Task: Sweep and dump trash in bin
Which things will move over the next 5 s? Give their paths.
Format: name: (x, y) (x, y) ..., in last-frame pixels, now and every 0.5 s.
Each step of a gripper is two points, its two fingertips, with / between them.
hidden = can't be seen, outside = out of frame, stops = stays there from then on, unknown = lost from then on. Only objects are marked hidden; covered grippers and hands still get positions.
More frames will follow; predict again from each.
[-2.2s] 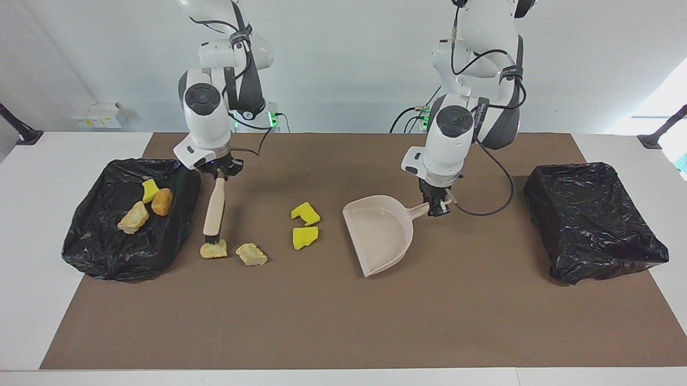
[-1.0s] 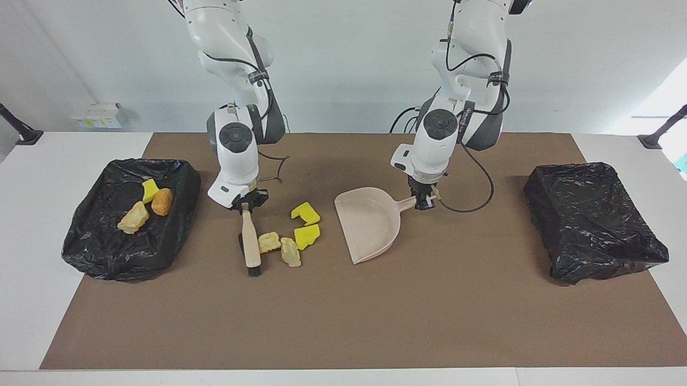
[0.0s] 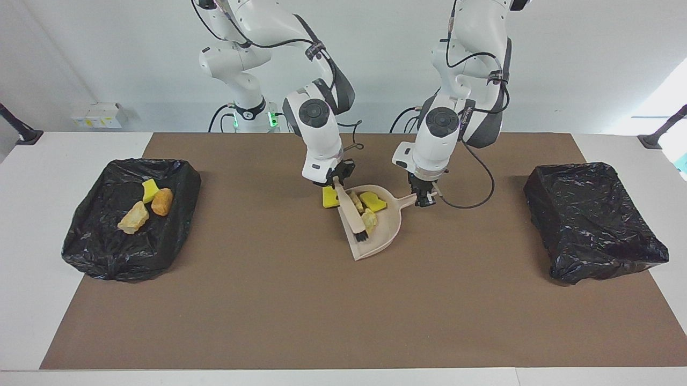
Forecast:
beige hand brush: (350, 210) (366, 206) (325, 200) (305, 193) (332, 185) (353, 183) (369, 182) (352, 182) (328, 182) (338, 178) (367, 176)
beige dustpan: (371, 219) (372, 221) (373, 222) (374, 222) (374, 222) (384, 227) (393, 232) (399, 219) (407, 203) (405, 187) (395, 187)
notched yellow sponge piece: (332, 197) (333, 197) (333, 197) (333, 197) hidden hidden (357, 198) (358, 193) (358, 191) (362, 190) (380, 186)
yellow sponge piece: (372, 202) (381, 208) (378, 207) (378, 207) (378, 207) (387, 211) (396, 216) (403, 205) (412, 192) (410, 177) (403, 177)
bread piece: (355, 203) (371, 203) (362, 205) (360, 207) (358, 208) (368, 214) (376, 220) (383, 208) (392, 194) (392, 180) (388, 178)
bread piece: (368, 221) (372, 225) (374, 228) (375, 228) (375, 228) (387, 233) (397, 238) (402, 228) (408, 216) (405, 201) (400, 197)
robot's left gripper: (414, 197)/(418, 205) (414, 197)/(419, 205) (414, 197)/(419, 204) (414, 196)/(419, 204) (415, 196)/(419, 203) (418, 197)/(423, 204) (432, 201)/(438, 208) (434, 201)/(440, 208) (456, 184)/(460, 192) (450, 167)/(453, 175) (435, 166)/(438, 173)
robot's right gripper: (332, 188)/(339, 185) (352, 182)/(359, 179) (318, 172)/(325, 171) (296, 165)/(303, 165) (328, 159)/(335, 158) (352, 155)/(359, 154) (364, 155)/(372, 153) (343, 159)/(351, 157) (315, 160)/(323, 159) (328, 154)/(335, 153) (359, 154)/(366, 152)

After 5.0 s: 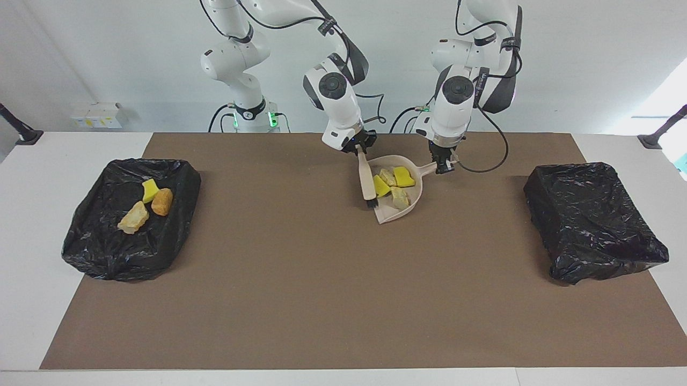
beige hand brush: (366, 176) (380, 173) (353, 171) (340, 172) (350, 162) stops
beige dustpan: (395, 187) (394, 188) (407, 200) (428, 208) (467, 203) (537, 190) (598, 178) (622, 177) (638, 188) (638, 192) (644, 198)
notched yellow sponge piece: (379, 187) (399, 178) (392, 201) (414, 211) (454, 207) (524, 194) (584, 180) (601, 181) (610, 192) (596, 201) (582, 212)
yellow sponge piece: (403, 177) (405, 177) (413, 186) (432, 192) (470, 186) (539, 172) (602, 161) (625, 162) (640, 173) (628, 178) (614, 185)
bread piece: (388, 178) (396, 177) (400, 184) (417, 191) (452, 185) (518, 172) (579, 161) (600, 165) (615, 177) (600, 182) (575, 189)
bread piece: (399, 197) (405, 193) (418, 204) (440, 210) (481, 205) (550, 192) (612, 179) (634, 181) (645, 193) (627, 198) (607, 204)
robot's left gripper: (435, 166)/(439, 173) (433, 167)/(437, 174) (443, 170)/(448, 176) (457, 172)/(465, 178) (493, 161)/(502, 167) (562, 147)/(572, 154) (634, 135)/(645, 142) (679, 139)/outside outside outside outside
robot's right gripper: (356, 155)/(363, 153) (375, 150)/(382, 148) (344, 146)/(352, 144) (331, 146)/(339, 144) (343, 140)/(351, 140) (348, 143)/(356, 142) (332, 131)/(359, 130) (291, 130)/(323, 125) (222, 144)/(257, 136) (170, 148)/(209, 146) (159, 143)/(197, 145)

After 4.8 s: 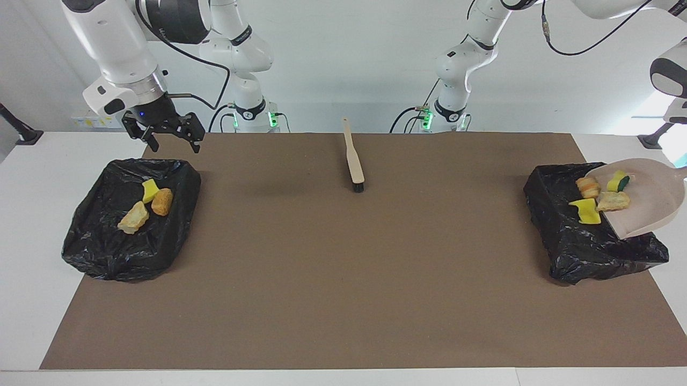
beige dustpan: (639, 196) (650, 200) (661, 207) (650, 210) (603, 216) (507, 229) (408, 245) (375, 253) (356, 254) stops
notched yellow sponge piece: (586, 211) (578, 213) (575, 218) (573, 220) hidden (573, 220) stops
yellow sponge piece: (618, 182) (610, 188) (598, 204) hidden hidden (593, 211) stops
bread piece: (588, 188) (561, 190) (566, 191) (568, 191) hidden (568, 191) stops
bread piece: (613, 202) (600, 207) (602, 234) (602, 247) hidden (602, 247) stops
robot's left gripper: outside outside outside outside (657, 160)/(672, 166) (529, 173)/(542, 177) (419, 192)/(430, 195) (372, 207)/(382, 209) (352, 205)/(361, 206) (345, 208)/(369, 211) (377, 203)/(407, 202)

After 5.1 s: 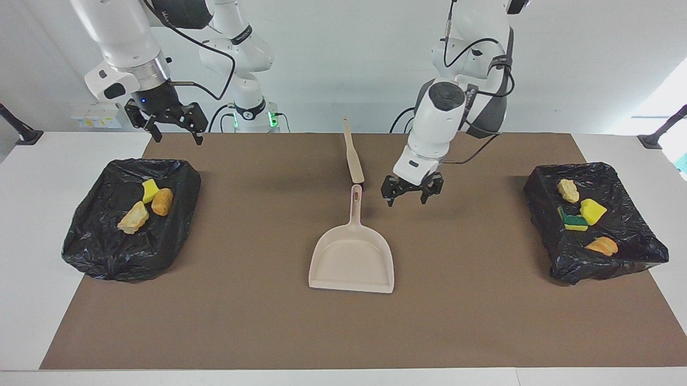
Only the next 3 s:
robot's left gripper: (391, 204)/(421, 202) (453, 186)/(484, 182) (494, 179)/(525, 175) (522, 167)/(553, 164) (532, 137)/(567, 136) (533, 122)/(570, 120) (533, 122)/(568, 119)

